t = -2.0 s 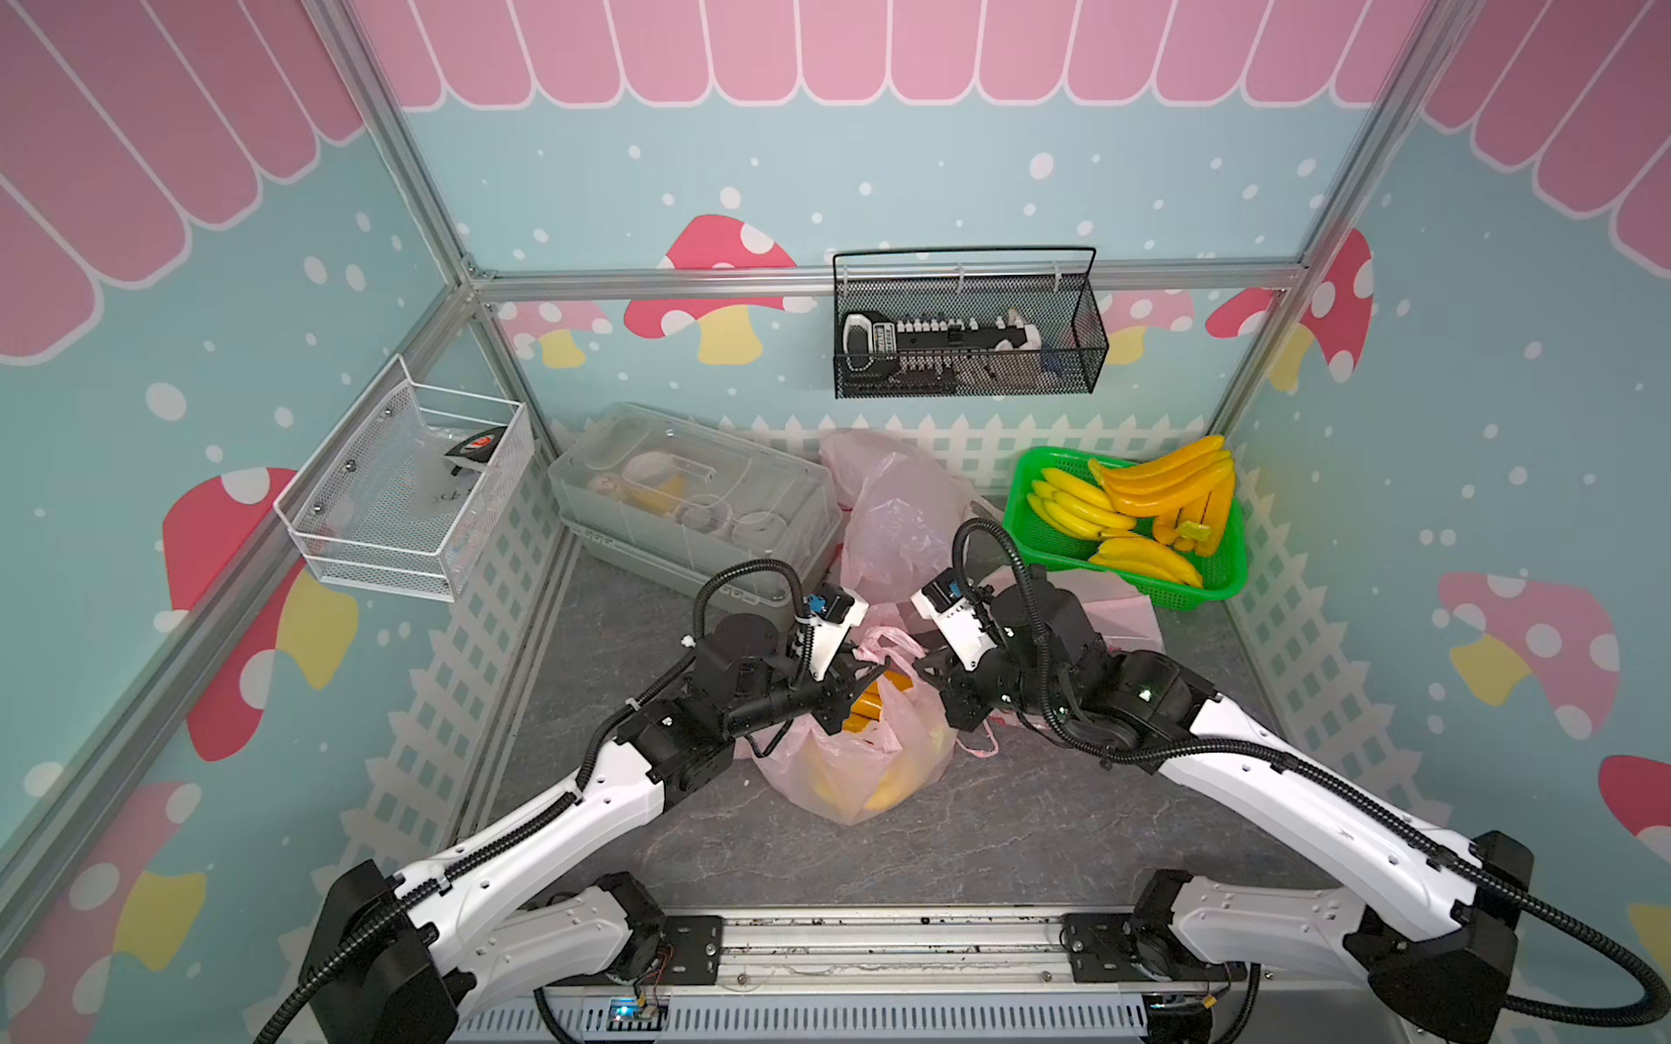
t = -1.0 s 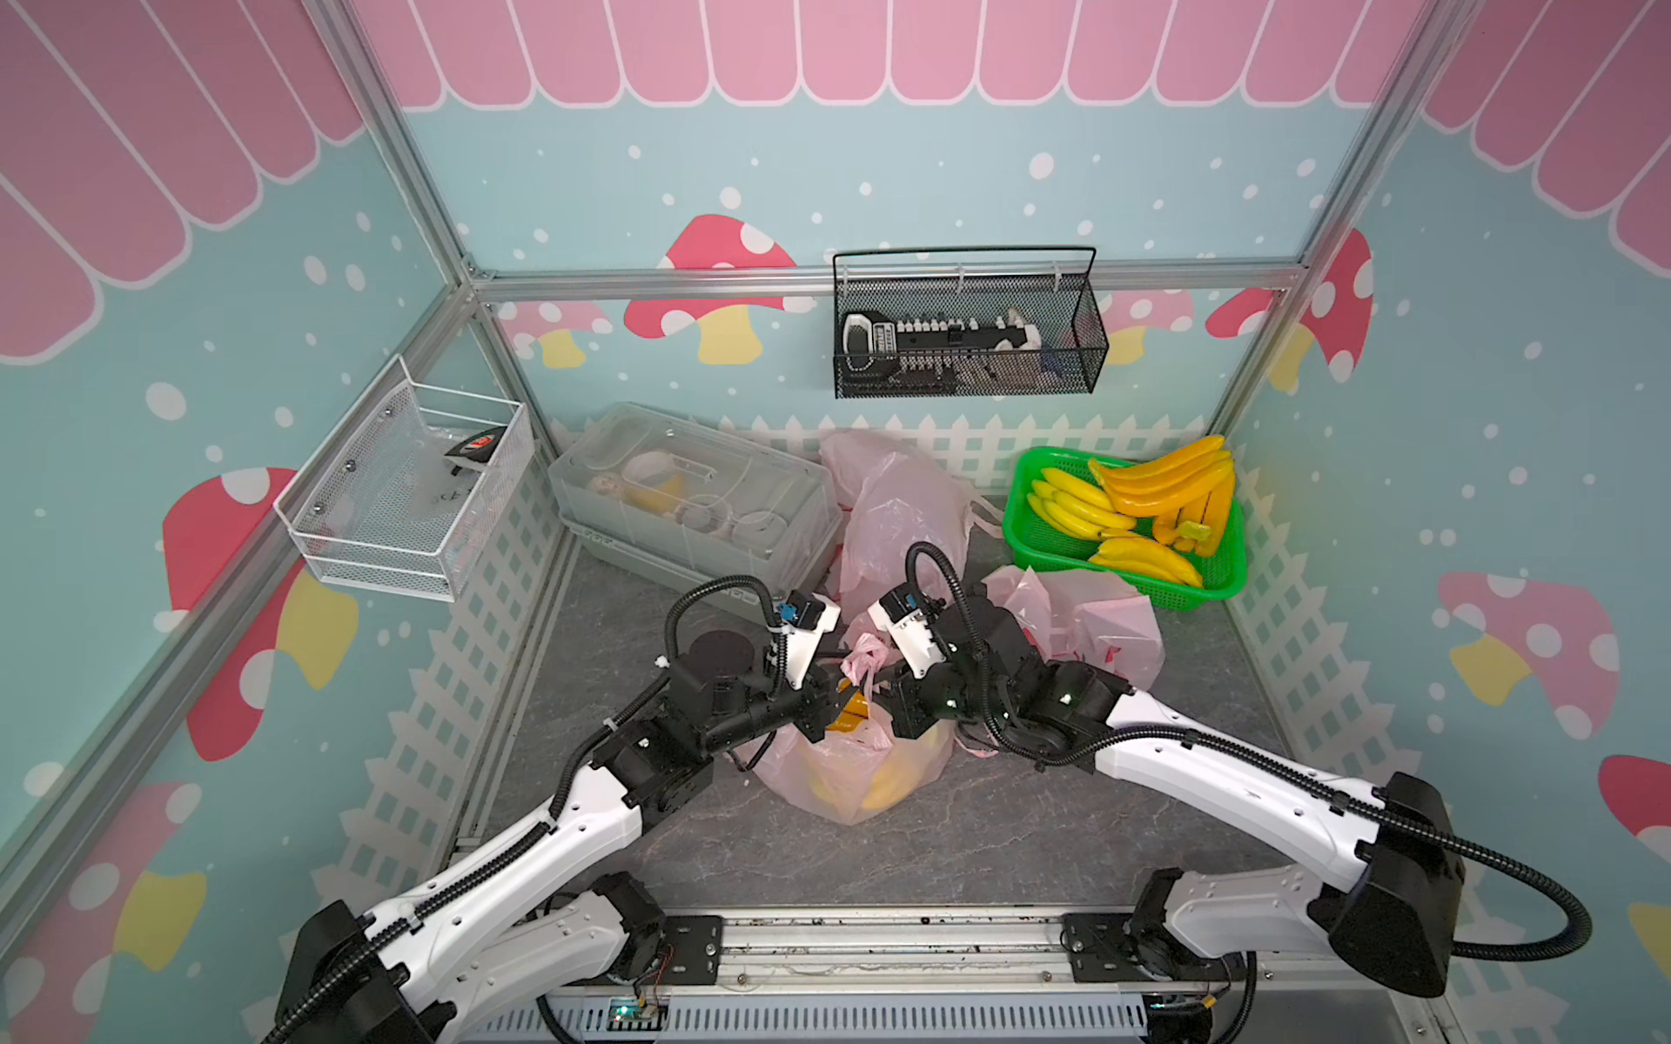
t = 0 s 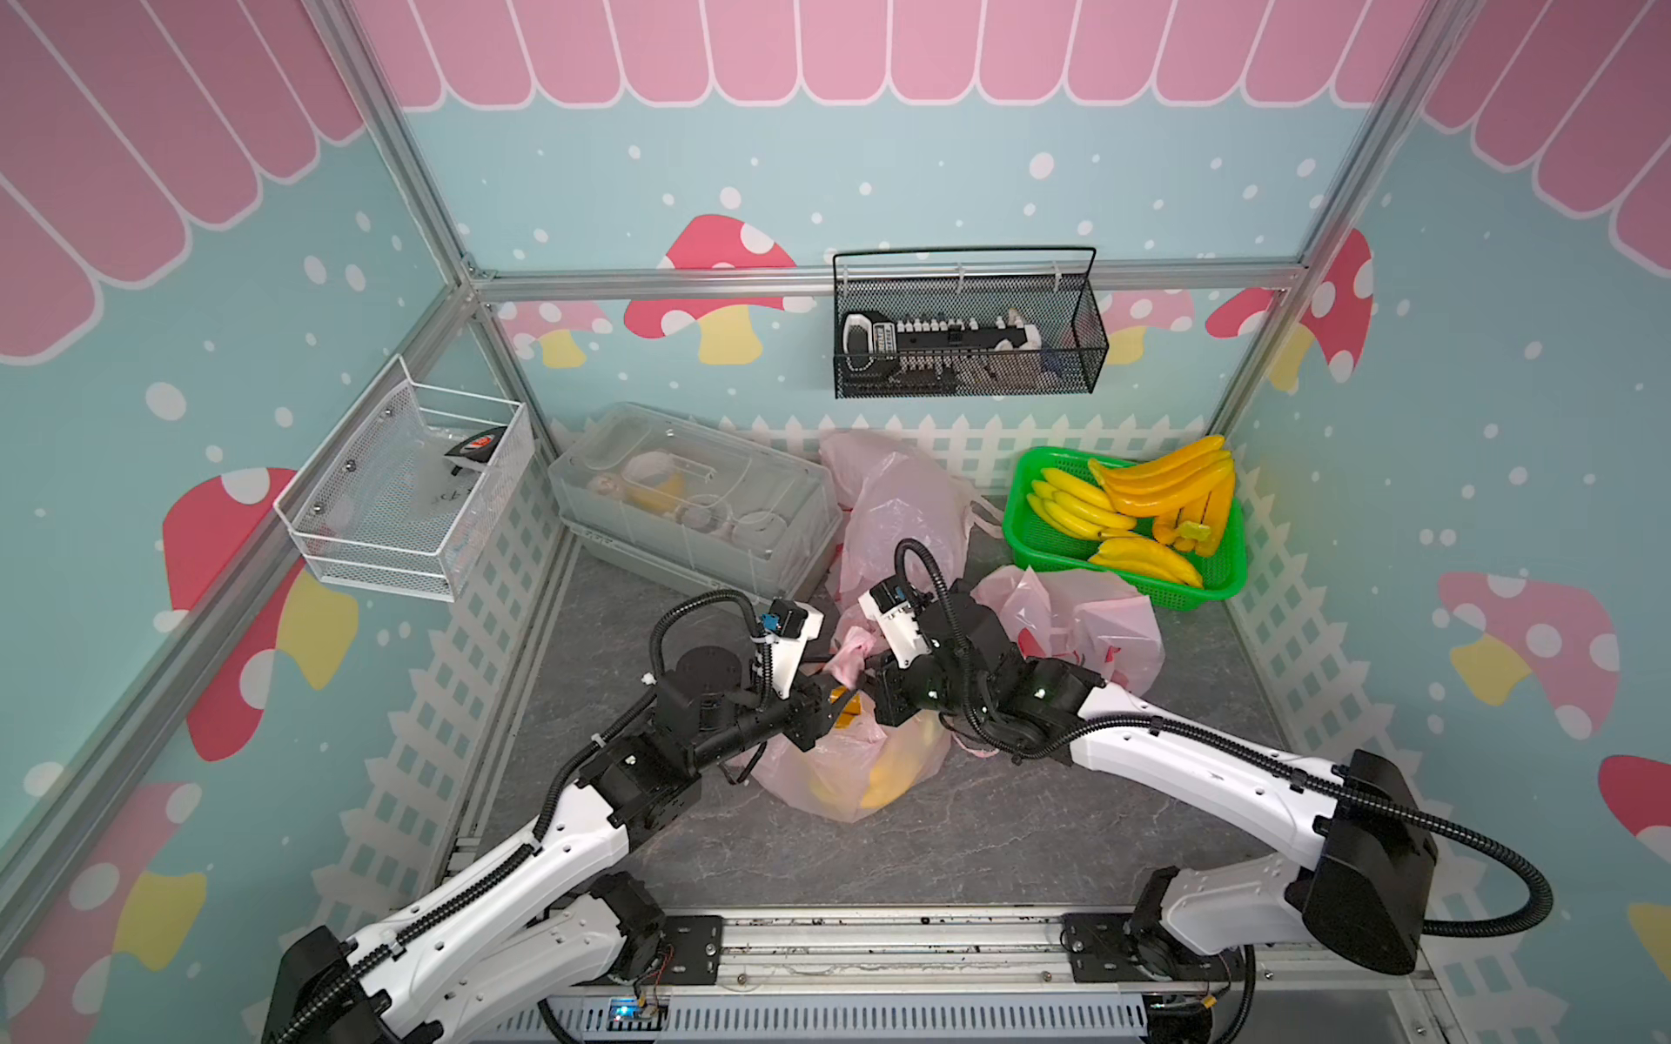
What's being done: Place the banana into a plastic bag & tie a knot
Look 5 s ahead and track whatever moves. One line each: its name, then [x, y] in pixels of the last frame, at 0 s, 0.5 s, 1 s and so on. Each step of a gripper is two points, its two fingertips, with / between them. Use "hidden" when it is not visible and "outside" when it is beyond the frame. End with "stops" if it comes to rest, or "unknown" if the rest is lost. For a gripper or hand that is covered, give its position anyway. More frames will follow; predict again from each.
robot's left gripper: [876, 658]/[882, 664] [852, 662]/[867, 674] [835, 662]/[862, 681] [830, 659]/[855, 674] [828, 651]/[844, 660] [845, 657]/[845, 657] [854, 673]/[854, 673] [862, 687]/[862, 687] [869, 695]/[869, 696] [841, 667]/[862, 685] [855, 679]/[863, 686]
robot's right gripper: [868, 689]/[869, 689] [853, 686]/[854, 686] [848, 657]/[848, 657] [841, 650]/[842, 649] [834, 672]/[835, 672] [840, 675]/[848, 668] [875, 695]/[896, 655] [871, 710]/[881, 667] [865, 693]/[866, 692] [876, 662]/[876, 662] [876, 644]/[876, 644]

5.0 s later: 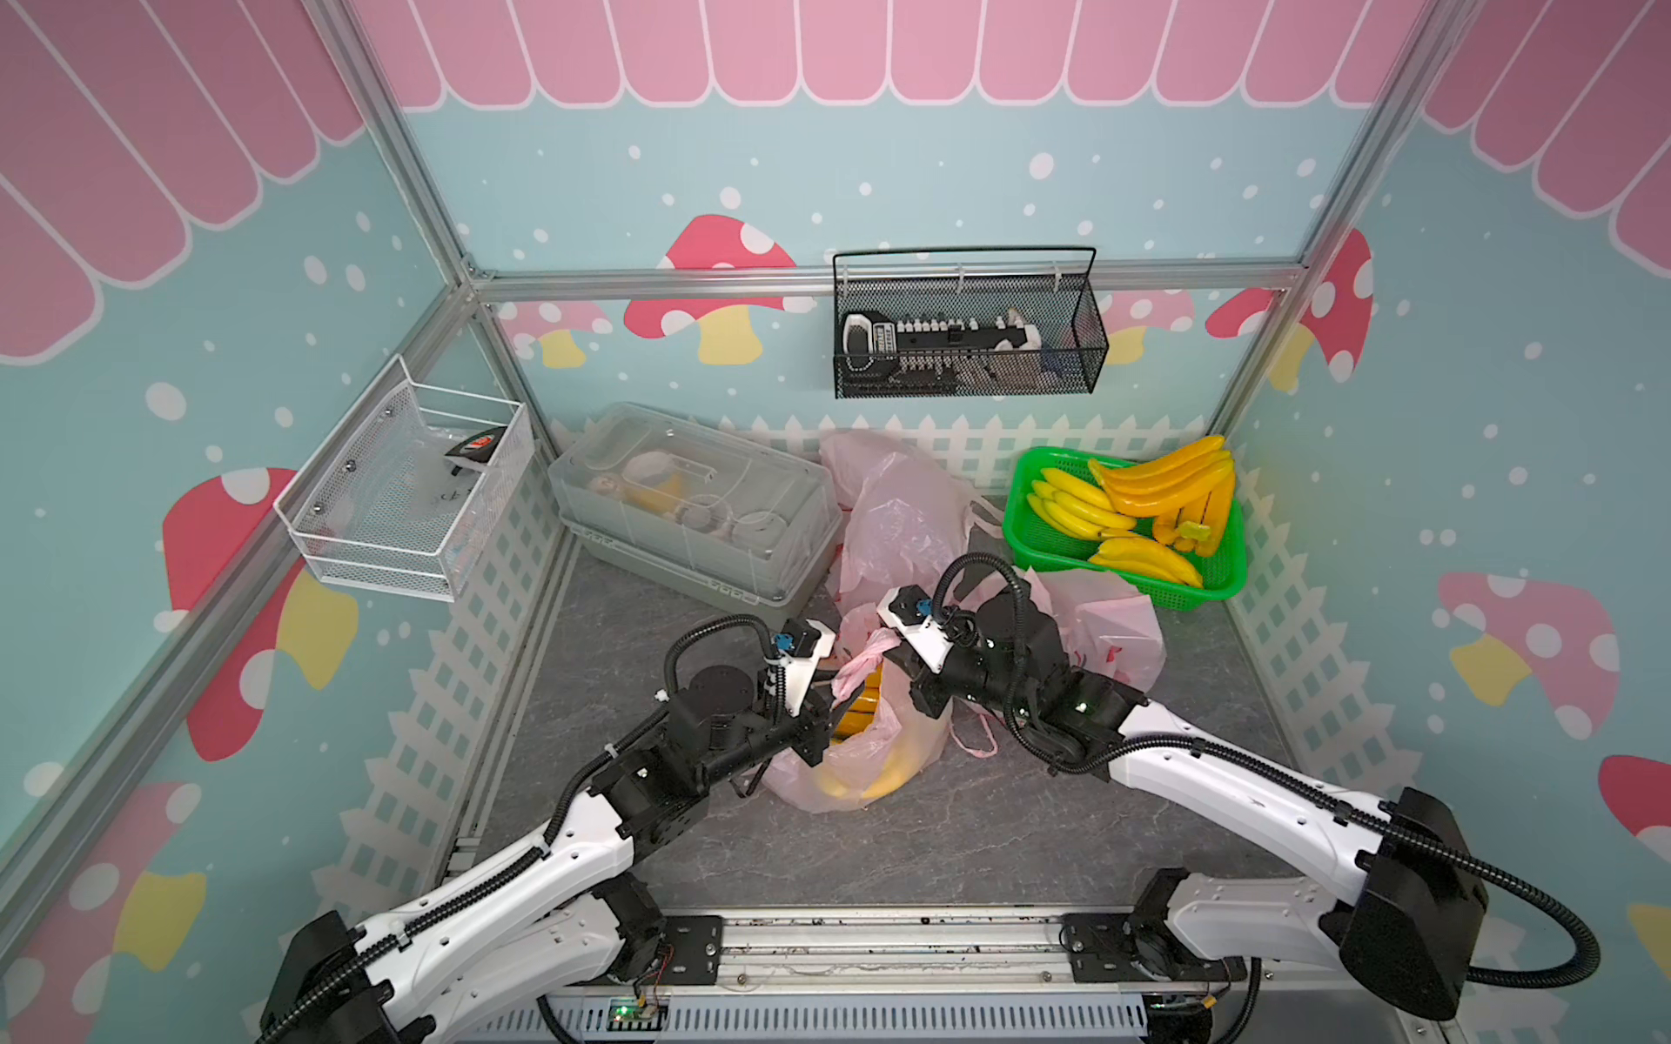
robot's left gripper: [855, 679]/[863, 686] [901, 666]/[914, 676] [852, 645]/[890, 671] [807, 605]/[844, 617] [846, 624]/[883, 647] [858, 622]/[882, 639] [871, 634]/[872, 634] [859, 621]/[859, 621] [855, 625]/[856, 626] [869, 635]/[869, 635] [876, 637]/[876, 637]
robot's right gripper: [876, 644]/[876, 644] [879, 608]/[879, 608] [886, 607]/[887, 606] [885, 609]/[885, 608] [881, 618]/[881, 618] [871, 625]/[871, 624] [865, 628]/[866, 626] [876, 644]/[894, 620] [889, 684]/[913, 645] [870, 687]/[893, 645] [863, 679]/[882, 647]

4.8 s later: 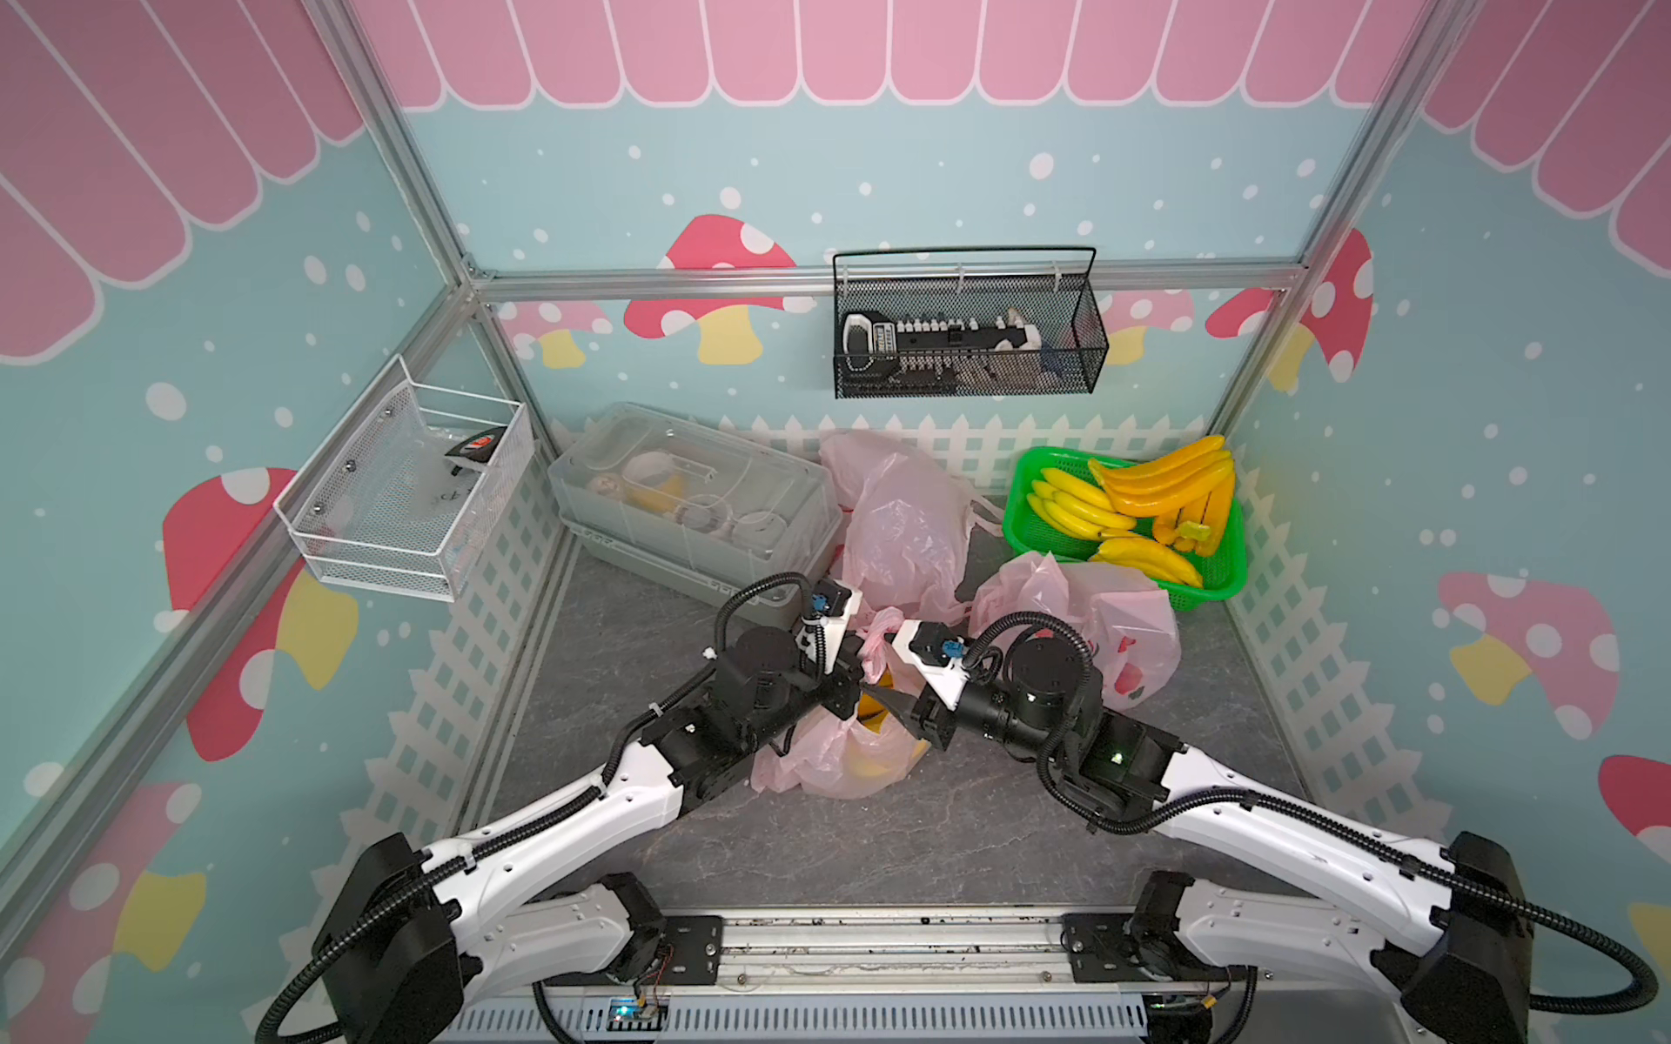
robot's left gripper: [874, 637]/[875, 637] [878, 640]/[878, 640] [835, 614]/[835, 614] [847, 623]/[847, 623] [865, 636]/[865, 636] [835, 622]/[836, 622] [799, 613]/[799, 614] [696, 667]/[697, 667] [648, 669]/[655, 663] [684, 688]/[717, 654] [732, 657]/[733, 657]
robot's right gripper: [861, 684]/[883, 644] [872, 660]/[872, 659] [902, 654]/[903, 653] [876, 686]/[898, 649] [853, 660]/[877, 625] [883, 635]/[883, 634] [901, 640]/[902, 640] [924, 663]/[924, 663] [922, 657]/[922, 656] [907, 658]/[908, 658] [905, 661]/[905, 661]

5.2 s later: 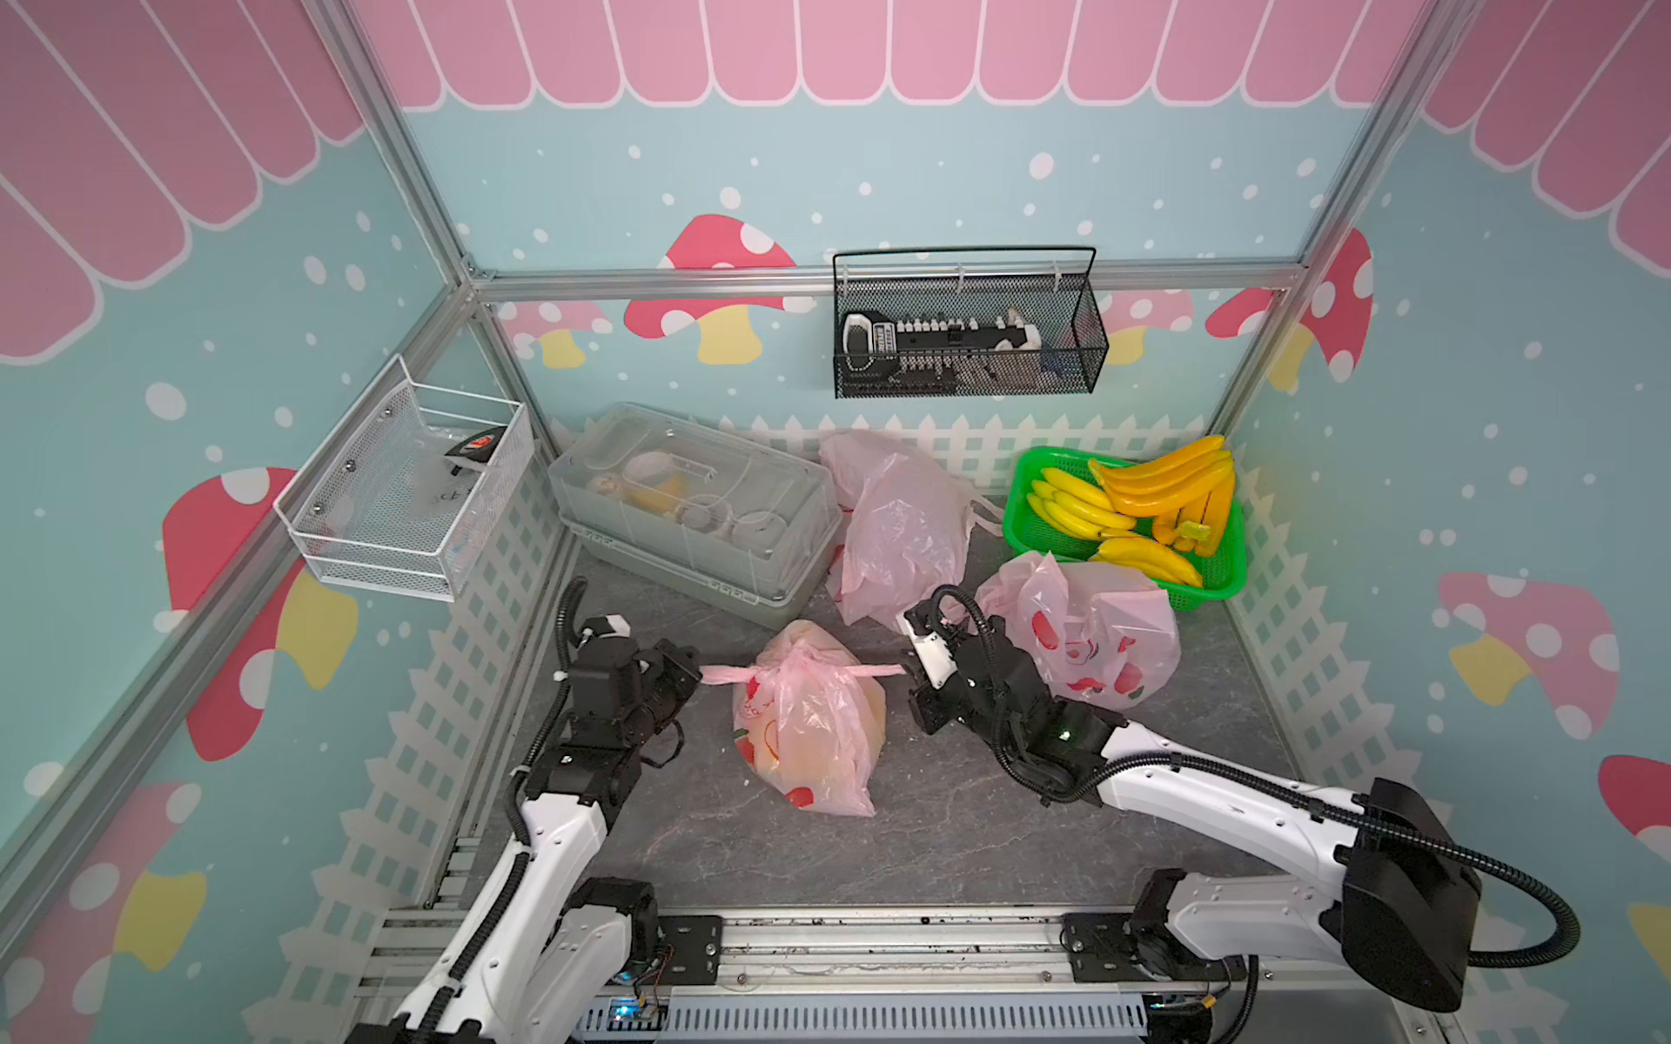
pink plastic bag filled with bananas: [809, 715] [778, 728] [767, 737] [730, 733] [667, 723] [628, 699] [623, 651] [623, 632] stops
empty pink bag with red print: [1073, 634] [1073, 634] [1073, 634] [1073, 634] [1073, 634] [1073, 634] [1071, 634] [1067, 636] [1065, 639] [1028, 646] [918, 651]
robot's left gripper: [691, 651]/[691, 651] [592, 686]/[631, 644] [731, 668]/[796, 662] [763, 684]/[791, 682] [676, 669]/[676, 669] [579, 607]/[580, 607] [617, 600]/[667, 571] [858, 581]/[920, 596] [1024, 591]/[1076, 613] [1005, 602]/[1005, 602] [818, 602]/[818, 602]
robot's right gripper: [902, 658]/[902, 657] [861, 671]/[861, 670] [862, 660]/[863, 660] [858, 674]/[870, 665] [889, 658]/[935, 629] [945, 651]/[1010, 632] [978, 654]/[1044, 641] [1077, 614]/[1157, 620] [1131, 637]/[1215, 652] [1090, 663]/[1169, 670] [982, 662]/[1038, 646]

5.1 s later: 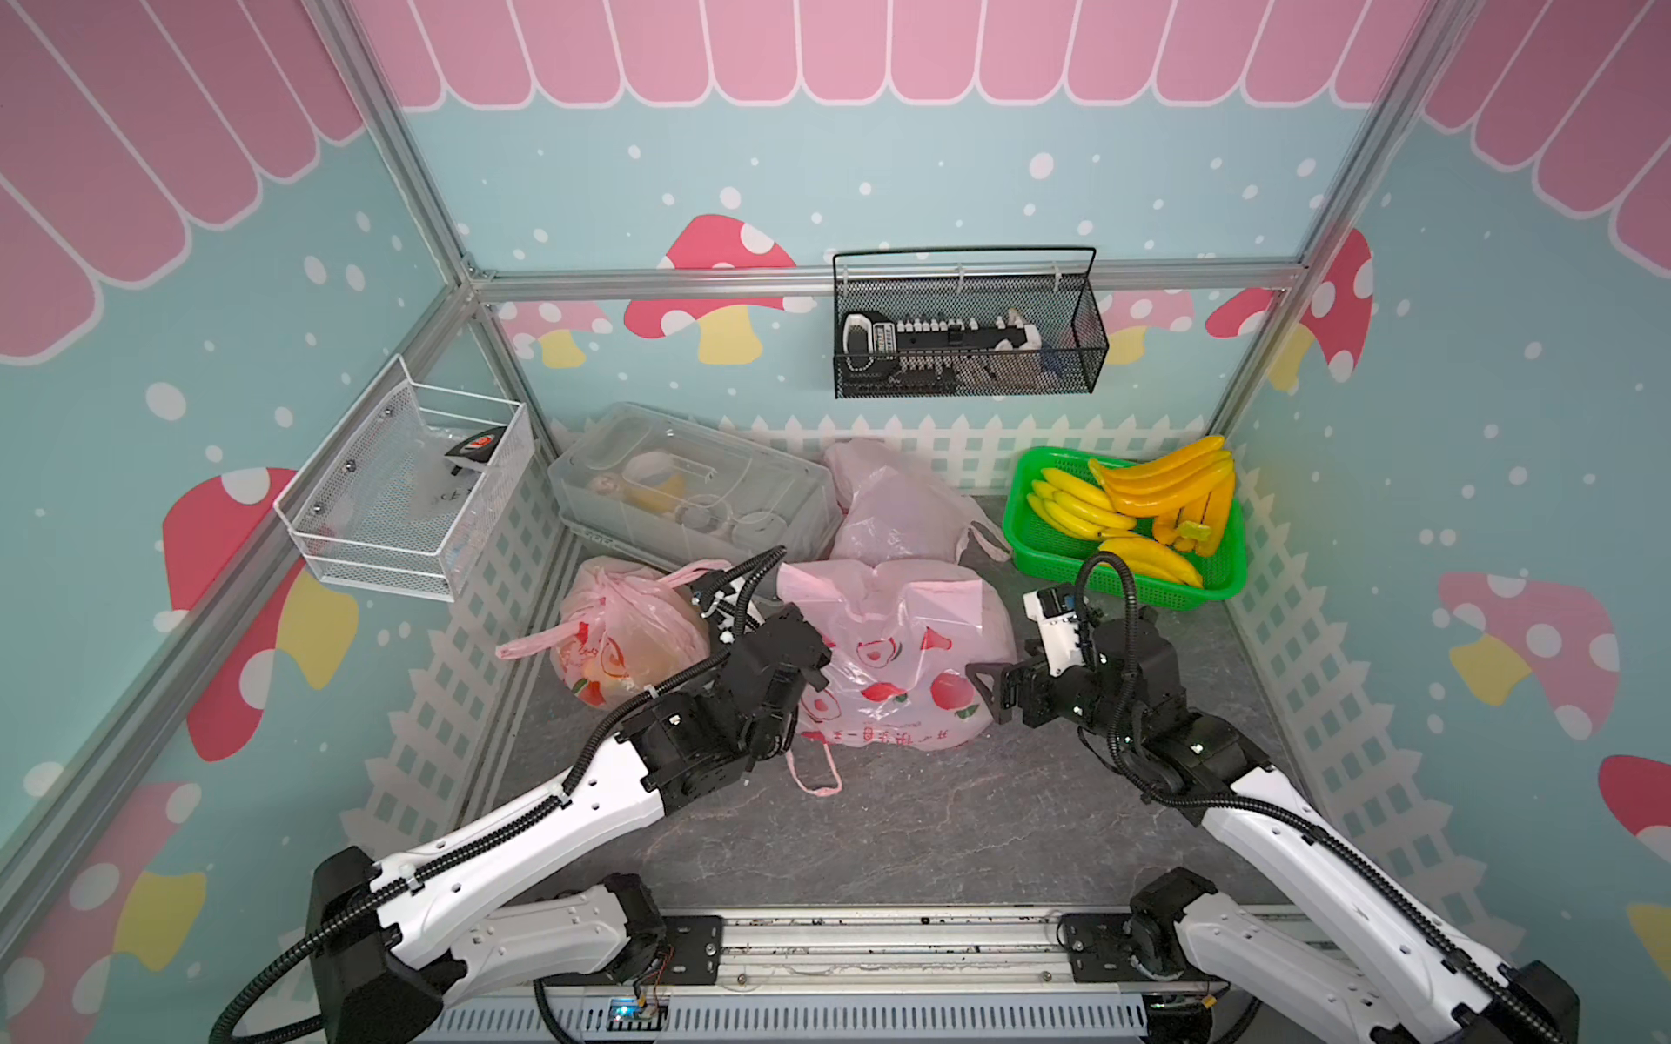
empty pink bag with red print: [893, 652] [846, 665] [856, 650] [888, 616] [890, 625] [890, 621] [885, 616] [888, 624] [889, 649] stops
robot's left gripper: [793, 608]/[793, 608] [741, 632]/[741, 632] [747, 635]/[749, 634] [777, 637]/[843, 667] [908, 683]/[960, 744] [891, 649]/[930, 677] [887, 656]/[888, 656] [840, 620]/[840, 620] stops
robot's right gripper: [968, 669]/[1020, 651] [917, 711]/[957, 681] [917, 667]/[922, 663] [958, 599]/[959, 599] [956, 601]/[956, 601] [954, 601]/[955, 601] [945, 602]/[961, 602] [986, 631]/[1030, 592] [957, 707]/[990, 654] [943, 725]/[972, 668] [939, 681]/[957, 660]

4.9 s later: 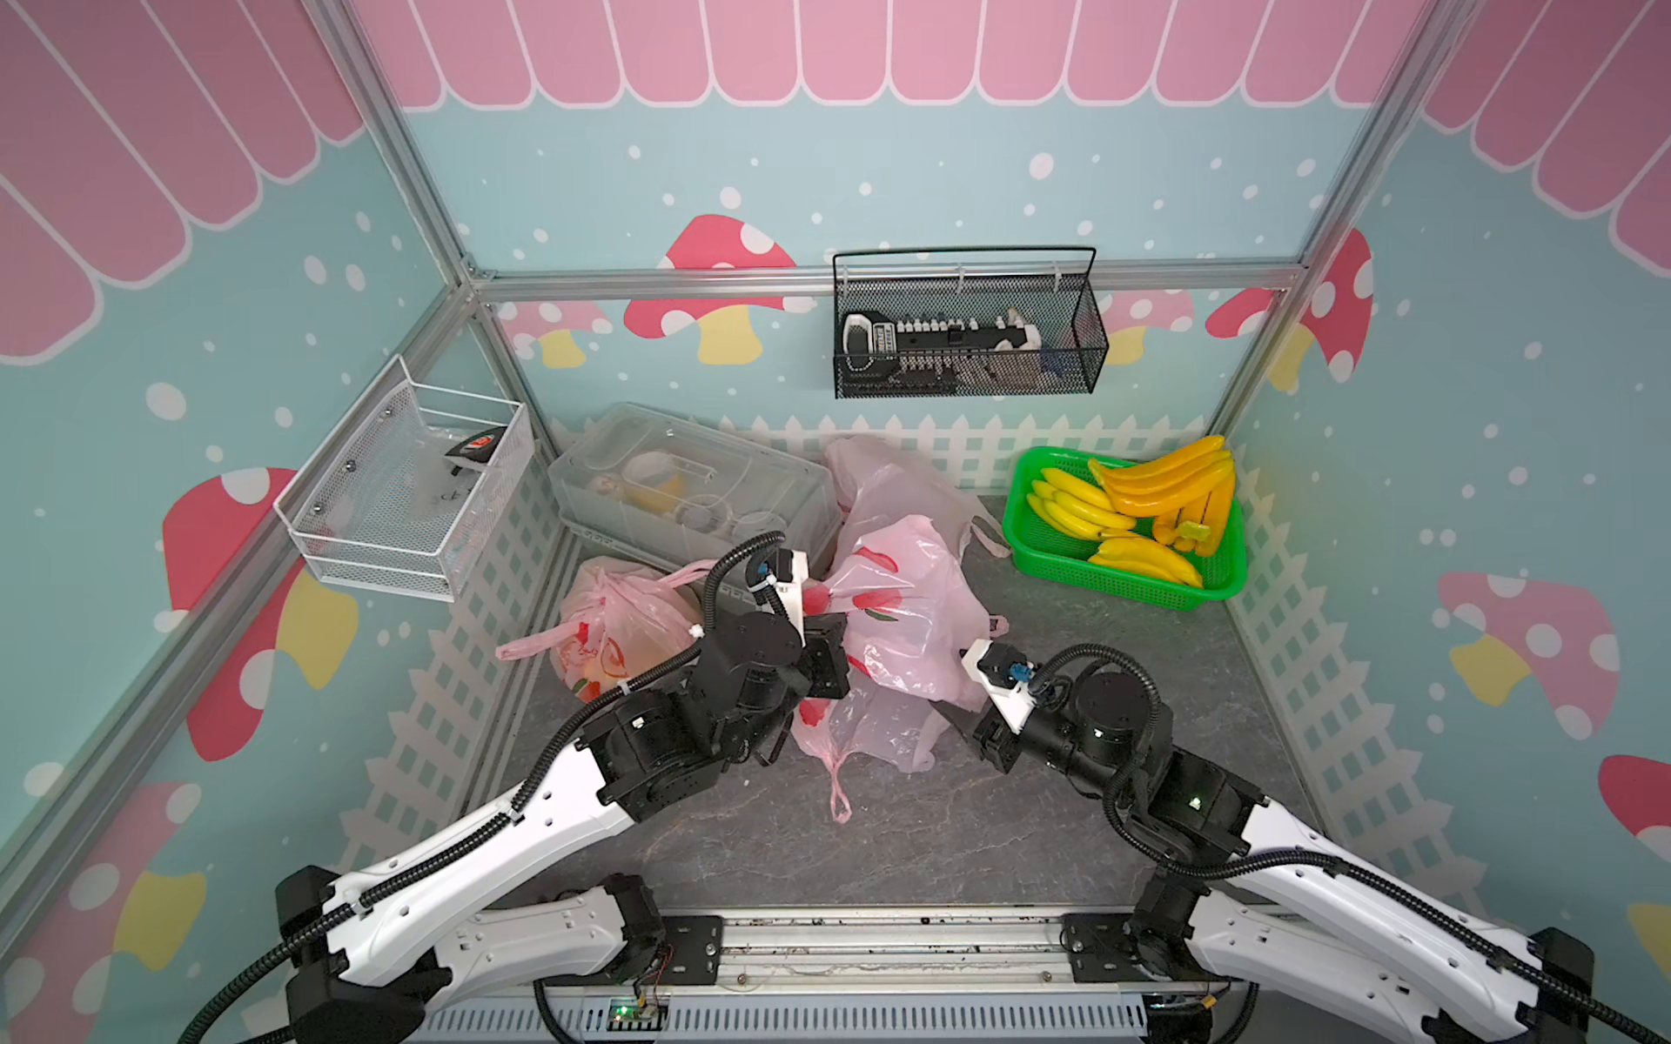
empty pink bag with red print: [890, 645] [883, 648] [908, 671] [939, 684] [935, 684] [883, 685] [846, 688] [834, 687] stops
robot's left gripper: [843, 617]/[843, 617] [832, 622]/[836, 622] [824, 662]/[887, 710] [876, 669]/[946, 706] [891, 691]/[891, 691] [848, 669]/[848, 669] [848, 657]/[849, 657] stops
robot's right gripper: [931, 697]/[958, 659] [937, 655]/[938, 654] [961, 627]/[961, 627] [966, 626]/[967, 625] [971, 629]/[971, 629] [893, 636]/[901, 631] [953, 603]/[993, 585] [1076, 544]/[1127, 549] [1086, 481]/[1135, 481] [1093, 467]/[1120, 464] [1102, 467]/[1104, 466]

